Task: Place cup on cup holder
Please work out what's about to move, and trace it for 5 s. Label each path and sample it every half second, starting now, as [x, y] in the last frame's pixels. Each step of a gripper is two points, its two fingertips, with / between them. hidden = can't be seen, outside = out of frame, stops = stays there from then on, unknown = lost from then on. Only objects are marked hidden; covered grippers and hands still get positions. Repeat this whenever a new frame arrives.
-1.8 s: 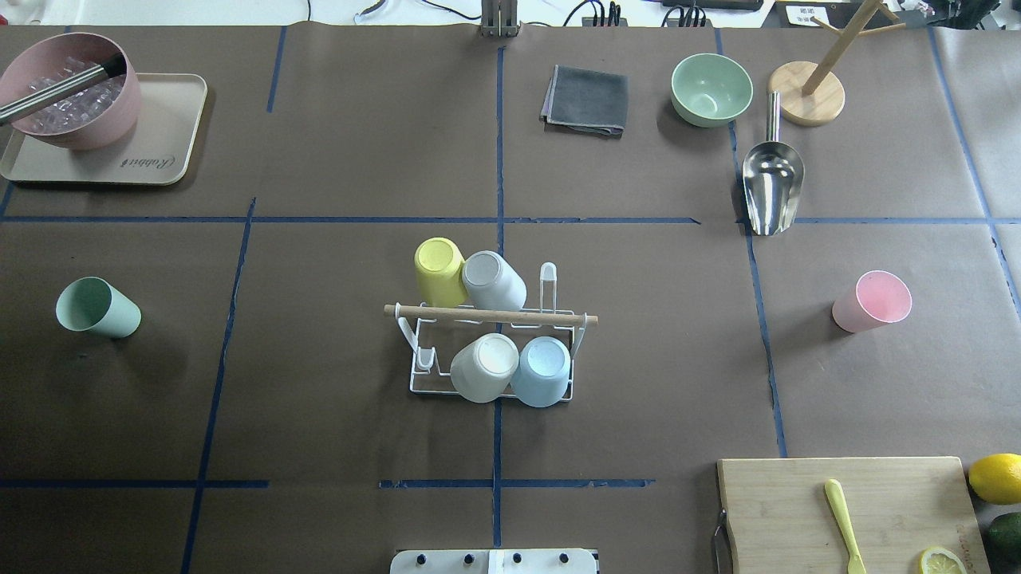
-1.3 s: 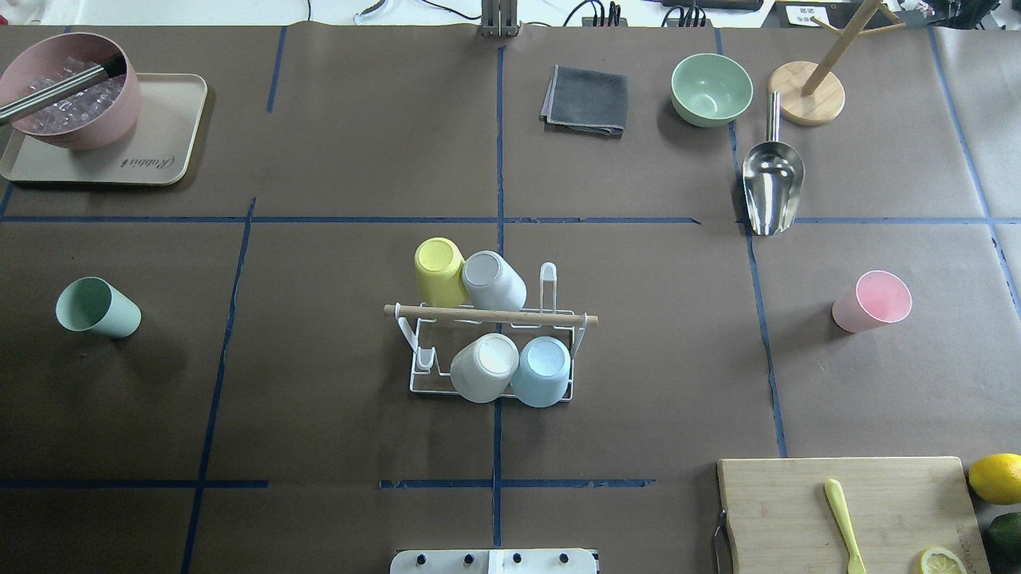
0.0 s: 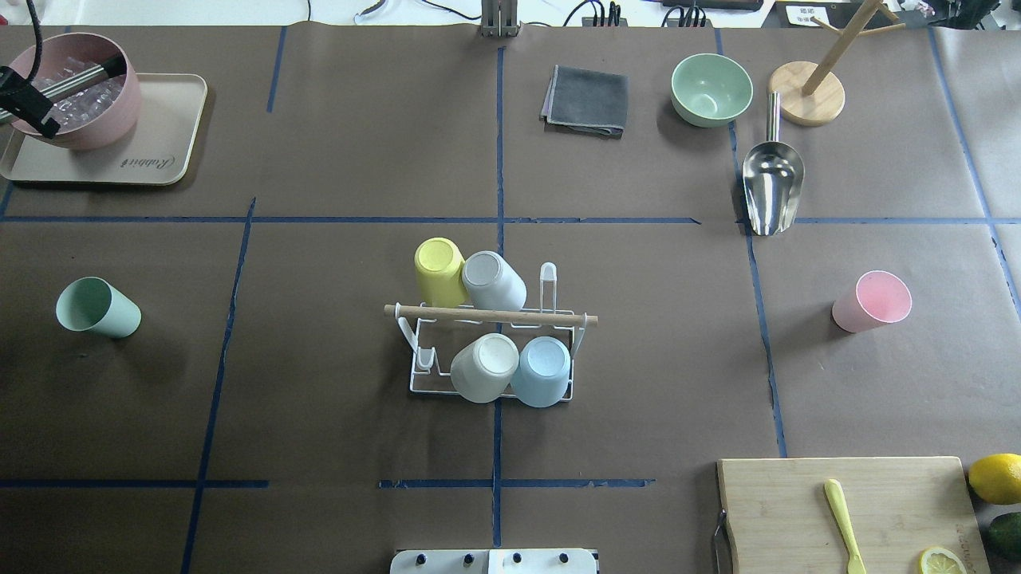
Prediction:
pink cup: [873, 301] [873, 301] [873, 301] [873, 301] [873, 301] [873, 301] [873, 301] [876, 305] [882, 310] [891, 314] [902, 316]
robot's left gripper: outside/[53, 133] [21, 146]/[85, 166] [96, 192]/[154, 224] [105, 221]/[158, 255] [105, 226]/[155, 254] [104, 233]/[155, 257] [97, 249]/[150, 272] [91, 271]/[145, 291] [85, 286]/[138, 306] [75, 296]/[129, 316] [68, 311]/[122, 331]
robot's right gripper: outside outside [982, 173]/outside [909, 199]/[971, 204] [880, 228]/[943, 232] [865, 249]/[927, 253] [851, 269]/[912, 273] [846, 291]/[906, 295] [847, 305]/[907, 307] [855, 316]/[910, 315] [859, 325]/[911, 324]

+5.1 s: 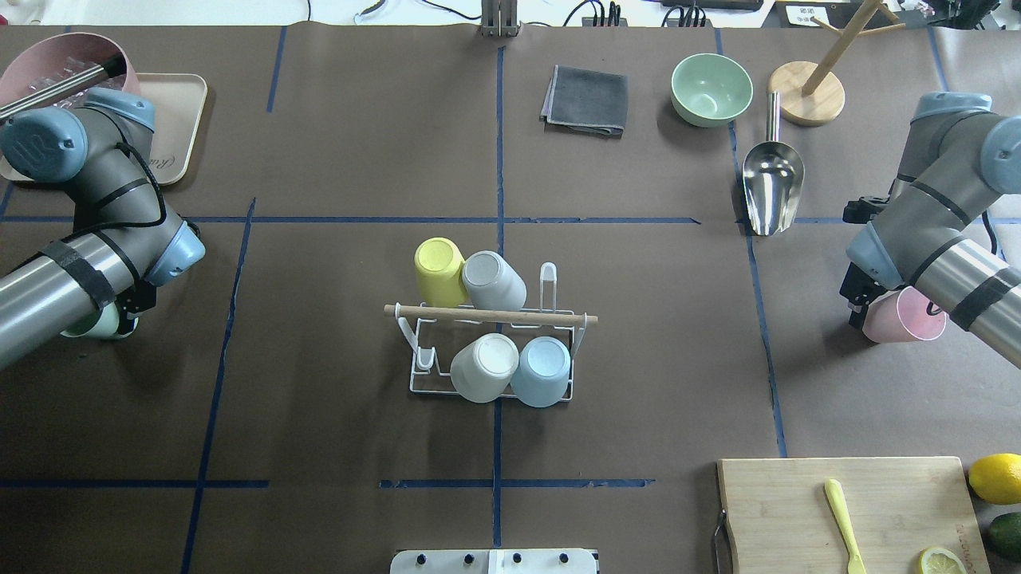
mint green cup: [96, 312] [96, 315] [130, 284] [171, 247] [219, 203] [242, 164] [302, 137] [360, 166] [399, 196] [425, 295] [422, 331]
pink cup: [905, 316] [906, 328] [909, 328] [907, 321] [880, 291] [857, 245] [832, 208] [804, 194] [764, 187] [732, 163] [709, 142]
robot's left gripper: [68, 314]/[121, 333] [80, 320]/[118, 335] [108, 294]/[143, 311] [171, 241]/[197, 266] [221, 198]/[243, 228] [243, 153]/[260, 186] [308, 124]/[327, 161] [374, 155]/[386, 198] [413, 181]/[425, 232] [440, 270]/[456, 329] [425, 317]/[443, 378]
robot's right gripper: [856, 328]/[908, 327] [850, 341]/[899, 339] [861, 343]/[899, 343] [858, 338]/[896, 337] [829, 305]/[867, 305] [807, 253]/[845, 253] [782, 210]/[818, 211] [755, 193]/[789, 193] [714, 184]/[745, 183] [683, 161]/[710, 153] [665, 146]/[687, 132]

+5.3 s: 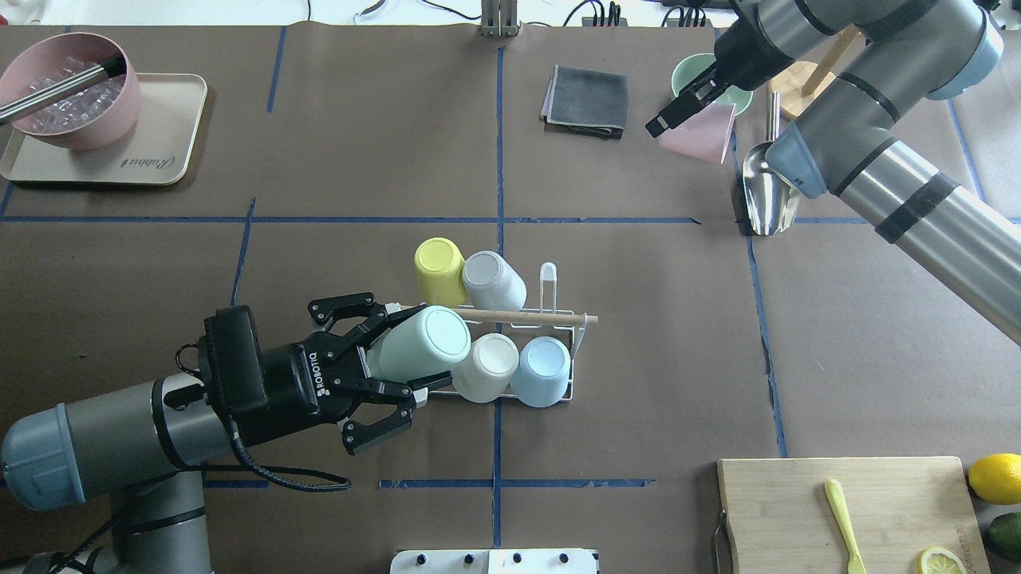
mint green cup: [420, 346] [422, 334] [427, 327] [436, 333] [435, 339] [432, 345] [428, 348] [422, 348] [416, 354] [417, 365] [418, 365]
pink cup: [697, 131] [634, 127] [579, 133] [541, 161] [528, 186] [519, 212] [520, 229] [522, 245] [523, 259] [534, 272] [542, 287]
robot's left gripper: [431, 316]/[451, 374] [435, 300]/[458, 358] [435, 294]/[459, 346] [446, 303]/[469, 354] [443, 313]/[466, 364] [440, 318]/[461, 367] [436, 320]/[458, 369] [426, 318]/[448, 366] [416, 314]/[442, 374] stops
robot's right gripper: [651, 133]/[671, 116] [603, 101]/[623, 82] [511, 109]/[535, 89] [494, 128]/[517, 106] [500, 150]/[523, 122] [479, 199]/[501, 167] [487, 226]/[508, 192] [485, 243]/[505, 208] [490, 254]/[509, 220] [495, 266]/[514, 228] [501, 263]/[528, 211]

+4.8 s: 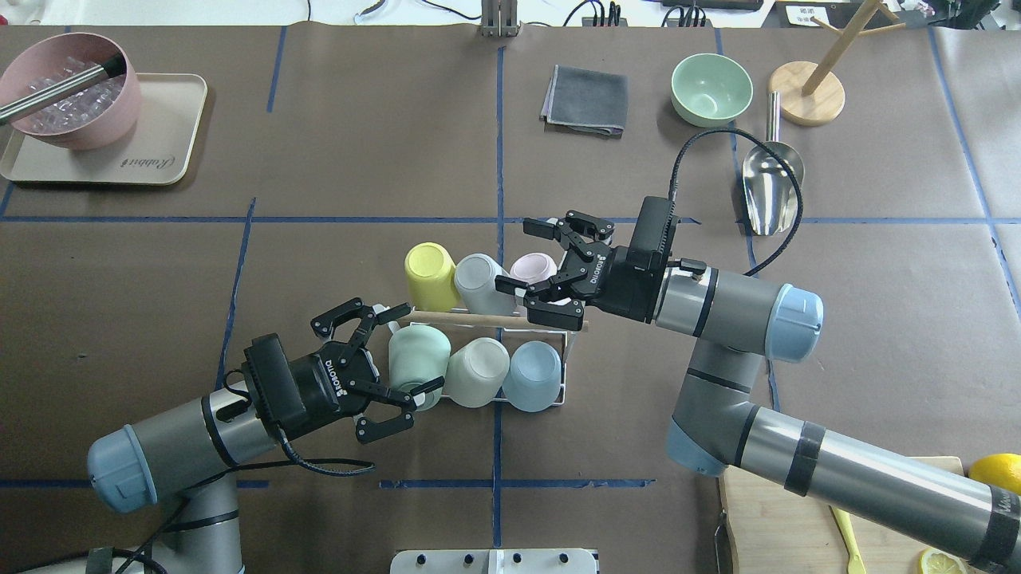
robot's left gripper: [412, 311]/[443, 378] [410, 292]/[444, 362] [399, 226]/[443, 299] [372, 174]/[427, 243] [289, 167]/[351, 227] [206, 200]/[269, 248] [126, 239]/[190, 276] [61, 276]/[115, 306] outside/[47, 264] outside outside
robot's right gripper: [497, 275]/[523, 223] [520, 216]/[548, 167] [551, 163]/[585, 121] [569, 149]/[612, 116] [617, 154]/[667, 127] [679, 161]/[731, 136] [738, 172]/[788, 150] [882, 180]/[938, 174] outside outside outside

